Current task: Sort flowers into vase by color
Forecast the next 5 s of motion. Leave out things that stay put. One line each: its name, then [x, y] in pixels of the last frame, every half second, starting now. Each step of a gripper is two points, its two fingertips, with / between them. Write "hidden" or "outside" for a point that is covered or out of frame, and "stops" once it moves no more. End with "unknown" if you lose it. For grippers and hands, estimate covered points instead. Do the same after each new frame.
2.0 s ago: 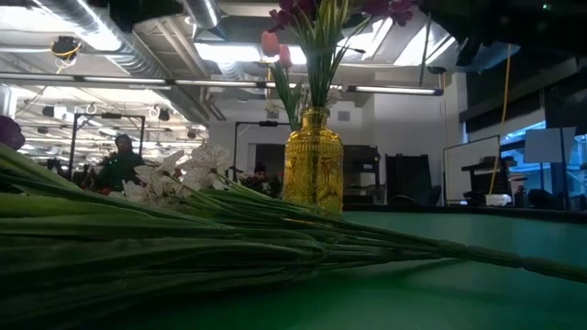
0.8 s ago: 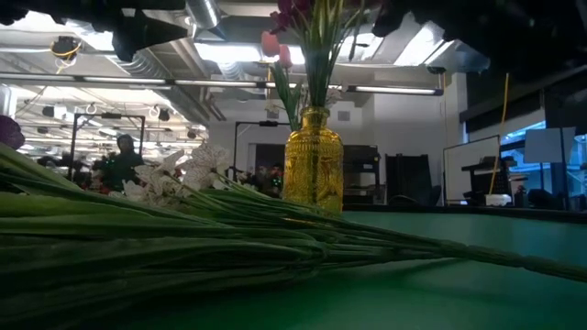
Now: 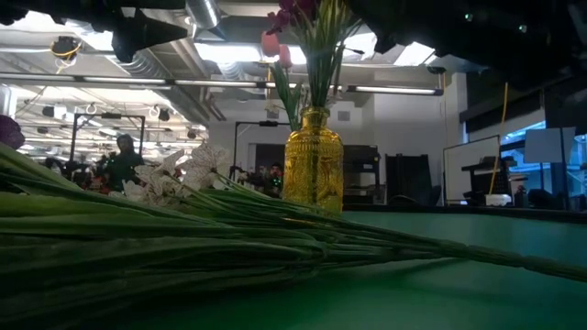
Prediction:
purple flower bunch: [338, 16] [307, 23] [301, 34] [302, 47] [303, 54] [304, 58] [305, 60] stops
robot's left gripper: [187, 31]/[184, 5] [190, 39]/[188, 14] [193, 45]/[192, 21] [193, 45]/[192, 21] [193, 45]/[192, 21] [193, 45]/[191, 21] [193, 44]/[189, 19] [192, 47]/[187, 20] [191, 52]/[187, 24] [190, 54]/[186, 28] [189, 56]/[186, 30]
robot's right gripper: outside outside [299, 40]/[299, 40] [299, 86]/[299, 87] [301, 82]/[300, 86] [314, 80]/[309, 90] [358, 54]/[348, 69] outside/[398, 10] [398, 15]/[371, 49] [337, 140]/[339, 152] [330, 215]/[333, 223]

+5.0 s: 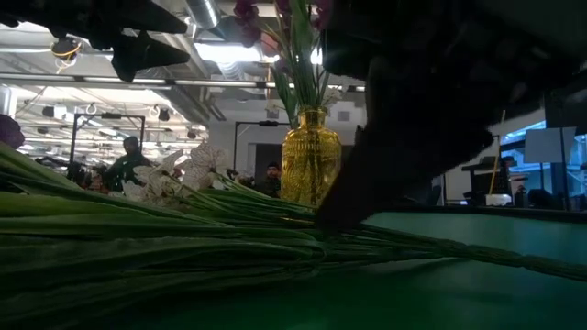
white flower bunch: [266, 212] [250, 204] [238, 198] [202, 78] hidden hidden hidden hidden hidden hidden hidden
purple flower bunch with broad leaves: [115, 237] [125, 235] [131, 234] stops
robot's left gripper: [189, 56]/[186, 30] [189, 57]/[186, 30] [189, 57]/[186, 30] [188, 61]/[184, 35] [187, 17]/outside [187, 19]/outside [187, 21]/outside [187, 24]/[189, 5] [196, 41]/[204, 27] [204, 21]/[210, 5] [235, 3]/outside
robot's right gripper: [330, 215]/[333, 223] [343, 251]/[345, 250] [339, 240]/[339, 241] [317, 118]/[317, 121] outside outside outside outside [316, 10]/[316, 11] [343, 3]/[343, 4] outside

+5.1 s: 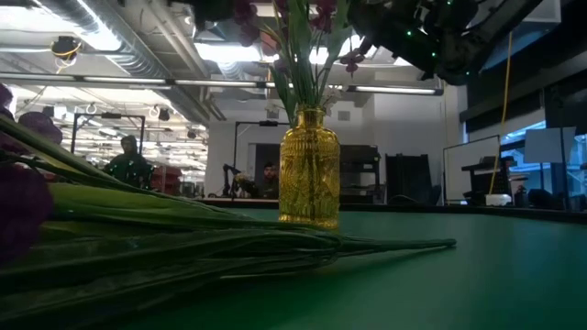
white flower bunch: hidden hidden hidden hidden hidden hidden hidden [227, 11] [235, 24] [248, 41] [258, 56]
robot's left gripper: [250, 6]/outside outside outside outside outside outside outside outside [237, 26]/[237, 26] [251, 40]/[251, 40] [257, 44]/[257, 44]
robot's right gripper: outside outside outside/[339, 0] [338, 2]/[338, 2] [338, 2]/[336, 5] outside outside outside/[347, 6] outside/[345, 13] outside/[344, 17] outside/[344, 19]

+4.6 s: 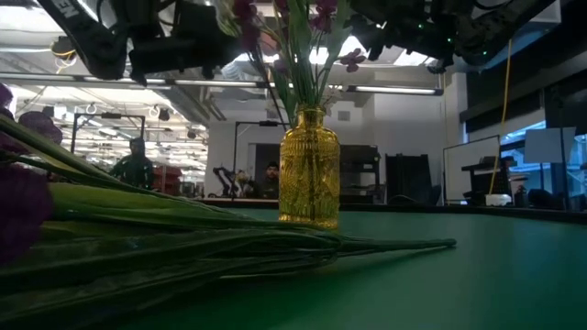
white flower bunch: [251, 44] [260, 59] [268, 75] [277, 90] [286, 105] [310, 108] stops
robot's left gripper: [253, 44]/[253, 44] [257, 43]/[257, 43] [268, 62]/[268, 62] [278, 93]/[278, 93] [280, 106]/[280, 106] [300, 103]/[301, 103] [299, 114]/[302, 112] [290, 121]/[294, 119] [254, 109]/[258, 108] [221, 70]/[223, 62] [209, 62]/[208, 45]
robot's right gripper: outside/[344, 18] outside/[343, 19] outside/[342, 19] outside/[341, 18] outside/[341, 17] outside/[341, 17] outside/[341, 16] outside/[341, 16] outside/[347, 5] outside outside

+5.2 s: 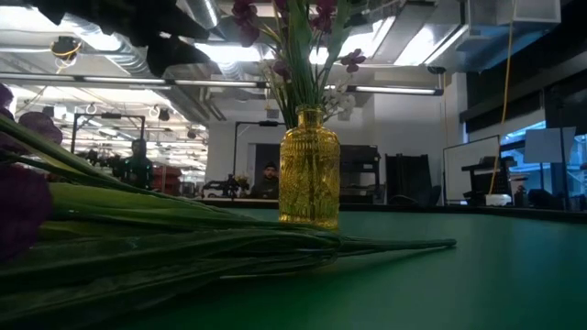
purple flower bunch with broad leaves: [133, 232] [133, 232] [133, 232] [133, 232] [133, 232] [133, 222] [133, 207] hidden hidden [406, 7] [356, 14]
robot's left gripper: [209, 58]/[207, 38] [204, 54]/[202, 32] [202, 57]/[202, 35] [199, 65]/[199, 45] [201, 72]/[202, 53] [202, 75]/[202, 55] [202, 75]/[202, 55] [201, 76]/[201, 57] [200, 74]/[199, 54] [201, 68]/[201, 48] [208, 35]/[204, 9]
robot's right gripper: outside outside [402, 16]/[326, 70] [336, 212]/[280, 205] [340, 278]/[291, 252] [320, 267]/[308, 262] [307, 187]/[304, 188] outside outside outside outside

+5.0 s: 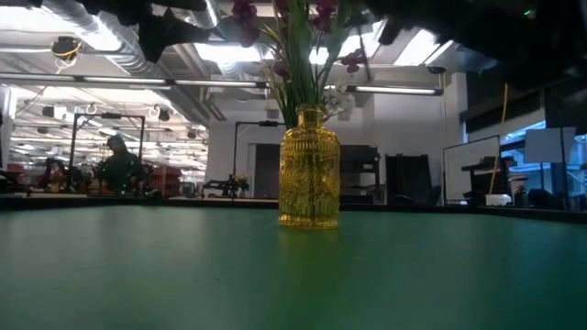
purple flower bunch with broad leaves: [356, 14] [330, 16] [328, 18] [328, 18] [327, 18] [322, 18] [321, 18] [316, 22] [312, 25] [308, 28] [300, 39]
robot's left gripper: [208, 35]/[204, 9] outside outside outside outside outside outside outside outside outside outside

